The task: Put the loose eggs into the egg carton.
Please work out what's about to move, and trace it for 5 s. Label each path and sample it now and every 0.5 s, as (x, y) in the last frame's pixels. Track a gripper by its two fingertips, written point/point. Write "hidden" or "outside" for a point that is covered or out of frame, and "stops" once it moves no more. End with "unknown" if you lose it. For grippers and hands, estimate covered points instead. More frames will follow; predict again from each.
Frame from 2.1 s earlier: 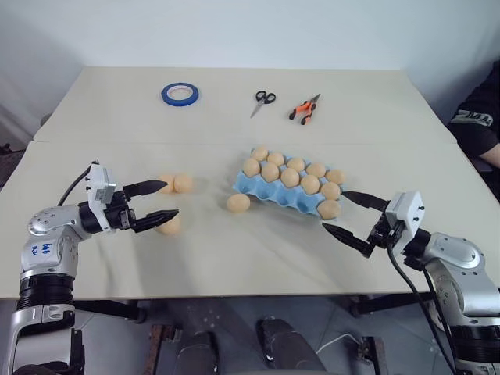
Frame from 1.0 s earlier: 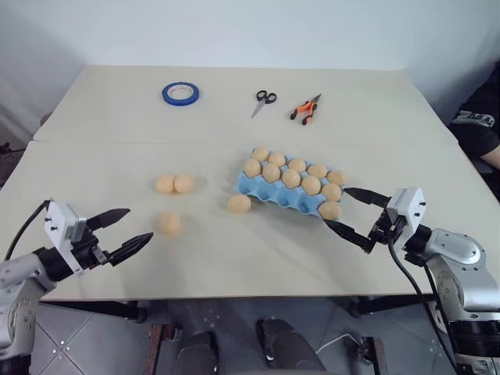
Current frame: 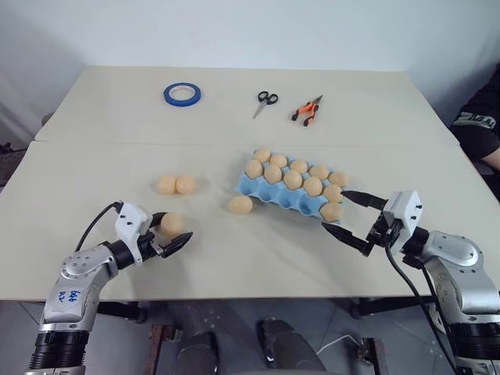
brown egg: (172, 224) (198, 197) (229, 164) (310, 176) (319, 194) (321, 204) (322, 205) stops
brown egg: (241, 205) (244, 205) (248, 205) (248, 206) (251, 205) stops
brown egg: (186, 184) hidden hidden (195, 184) (198, 183) stops
brown egg: (167, 184) hidden hidden (175, 184) (179, 183) (179, 183) hidden hidden (183, 181) stops
left gripper: (170, 214)/(193, 232) (196, 188)/(216, 205) (227, 155)/(248, 173) (309, 166)/(325, 187) (321, 183)/(333, 206) (333, 180)/(343, 210) (278, 158)/(293, 188) (210, 150)/(229, 178) (180, 187)/(198, 214) (239, 166)/(257, 195) (253, 183)/(271, 208)
right gripper: (340, 192)/(321, 223) (346, 190)/(326, 222) (353, 189)/(332, 220) (366, 193)/(341, 223) (370, 198)/(342, 227) (372, 202)/(344, 228) (368, 197)/(341, 225) (362, 192)/(338, 222) (359, 191)/(336, 221) (359, 190)/(335, 219) (361, 194)/(336, 223)

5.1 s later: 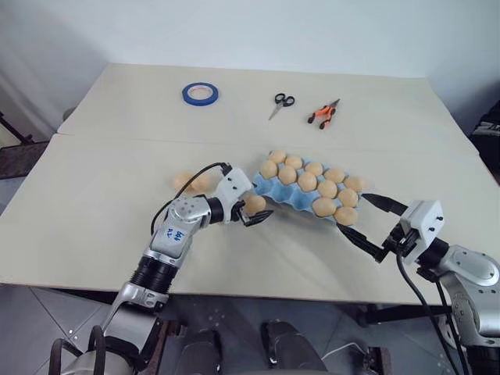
brown egg: (254, 205) (253, 205) (254, 205) (259, 206) (282, 203) (309, 197) stops
left gripper: (256, 186)/(273, 211) (253, 190)/(270, 212) (252, 195)/(266, 214) (256, 197)/(274, 213) (279, 190)/(301, 206) (307, 179)/(333, 196) (254, 188)/(277, 209) (187, 198)/(205, 225) (163, 170)/(187, 194) (187, 158)/(213, 179) (205, 163)/(232, 180)

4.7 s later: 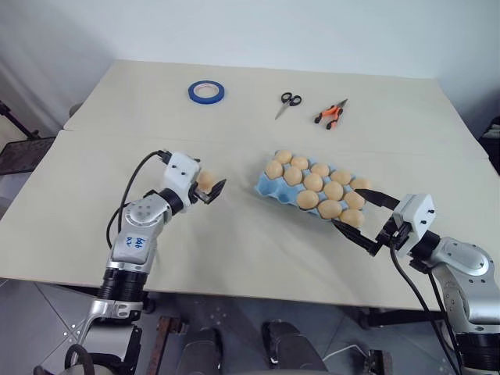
brown egg: (205, 181) hidden hidden (217, 180) (246, 166) (287, 172) (288, 186) (285, 190) (284, 191) (288, 191) (288, 191)
left gripper: (200, 160)/(227, 179) (208, 166)/(235, 181) (209, 169)/(233, 182) (211, 171)/(231, 183) (240, 159)/(258, 171) (284, 163)/(297, 181) (290, 162)/(302, 190) (229, 135)/(249, 162) (142, 149)/(173, 164) (109, 195)/(142, 206) (143, 178)/(173, 189)
right gripper: (354, 190)/(330, 220) (354, 193)/(330, 222) (354, 193)/(331, 222) (355, 194)/(331, 223) (356, 193)/(332, 222) (367, 196)/(340, 224) (373, 199)/(344, 227) (371, 195)/(343, 224) (357, 209)/(339, 245) (350, 209)/(336, 248) (345, 201)/(330, 238)

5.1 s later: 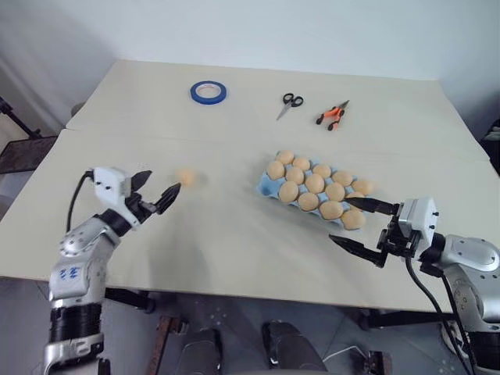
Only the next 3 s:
brown egg: (185, 178) (187, 177) (209, 170) (247, 156) (270, 170) (273, 186) (272, 186)
left gripper: (152, 171)/(181, 183) (172, 166)/(197, 177) (202, 158)/(223, 171) (244, 146)/(261, 159) (271, 150)/(284, 170) (270, 141)/(285, 165) (259, 121)/(277, 141)
right gripper: (345, 199)/(328, 235) (343, 202)/(327, 237) (346, 201)/(328, 235) (349, 200)/(329, 233) (355, 205)/(332, 236) (357, 203)/(334, 235) (357, 200)/(333, 231)

